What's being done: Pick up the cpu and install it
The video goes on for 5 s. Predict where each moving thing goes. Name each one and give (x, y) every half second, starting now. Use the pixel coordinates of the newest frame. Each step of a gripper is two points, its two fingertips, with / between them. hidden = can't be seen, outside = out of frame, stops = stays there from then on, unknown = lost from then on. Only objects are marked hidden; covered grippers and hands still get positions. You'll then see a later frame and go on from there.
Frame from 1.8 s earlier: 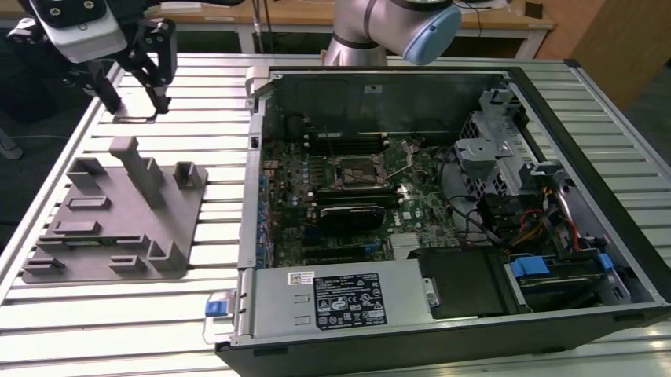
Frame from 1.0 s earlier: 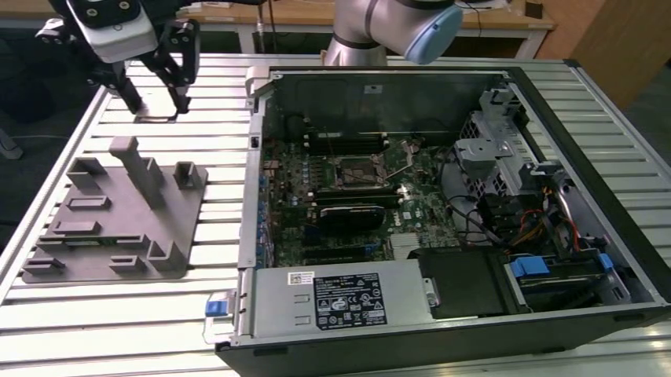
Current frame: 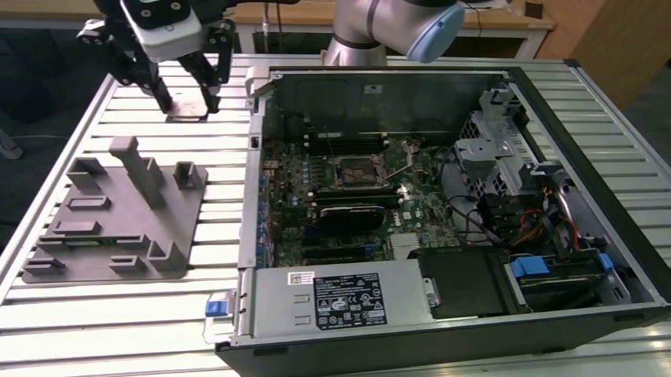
silver square CPU: (188, 106) (206, 106) (225, 106) (243, 106) (260, 105) (276, 104) (290, 104) (303, 105) (313, 108) (321, 111) (328, 114)
gripper: (211, 108)/(172, 109) (229, 108)/(190, 109) (247, 108)/(209, 108) (265, 108)/(227, 108) (282, 107)/(244, 108) (298, 107)/(260, 107) (310, 107)/(273, 107) (322, 108)/(285, 108) (332, 110)/(296, 111) (339, 115)/(304, 115) (347, 119)/(313, 119)

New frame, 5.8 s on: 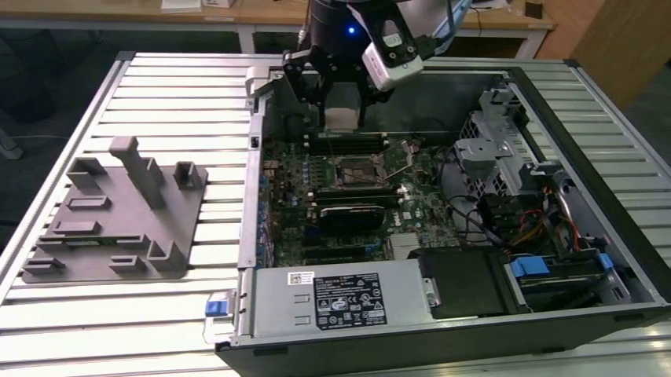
silver square CPU: (341, 119) (345, 121) (348, 123) (350, 125) (353, 127) (355, 129) (357, 132) (359, 135) stops
gripper: (357, 122)/(324, 122) (360, 123)/(328, 124) (362, 124)/(331, 125) (364, 126)/(333, 127) (367, 129)/(336, 129) (369, 131)/(339, 132) (371, 134)/(341, 134) (372, 136)/(343, 137) stops

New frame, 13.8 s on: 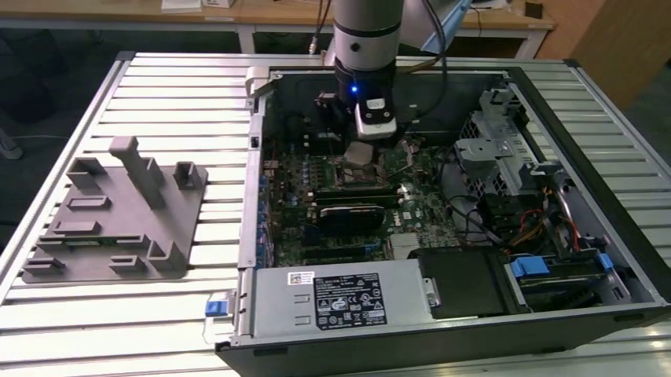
gripper: (373, 159)/(347, 151) (373, 160)/(348, 151) (372, 162)/(349, 151) (372, 163)/(350, 151) (371, 165)/(350, 151) (370, 166)/(351, 151) (369, 167)/(352, 151) (368, 168)/(353, 151) (367, 169)/(354, 151) stops

